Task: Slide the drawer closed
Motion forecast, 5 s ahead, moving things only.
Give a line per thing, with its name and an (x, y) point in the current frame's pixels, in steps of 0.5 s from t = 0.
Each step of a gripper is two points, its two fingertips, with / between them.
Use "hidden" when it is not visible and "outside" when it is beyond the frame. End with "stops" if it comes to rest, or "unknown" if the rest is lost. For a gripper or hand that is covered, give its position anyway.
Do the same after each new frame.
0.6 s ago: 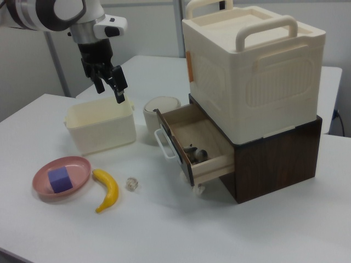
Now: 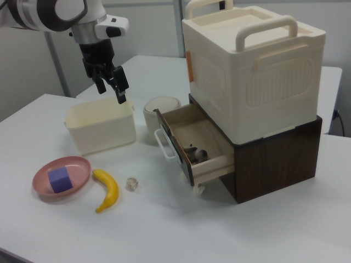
wooden drawer with white handle: (194, 142) (194, 142) (194, 142) (194, 142) (194, 142) (194, 142) (194, 142) (194, 142) (201, 141) (215, 137) (223, 134)
gripper: (122, 102)/(104, 93) (122, 102)/(104, 93) (121, 104)/(102, 96) (120, 110)/(101, 102) (123, 135)/(105, 125) (127, 152)/(114, 141) (136, 153)/(136, 153) (148, 156)/(148, 156) (161, 160)/(161, 160) (182, 159)/(182, 158) (200, 152)/(200, 152)

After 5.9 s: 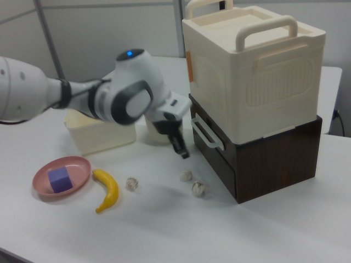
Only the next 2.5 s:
gripper: (189, 157)/(189, 157) (139, 142)/(139, 142) (110, 106)/(110, 106) (113, 101)/(106, 98) (120, 101)/(99, 92) (125, 100)/(104, 93)

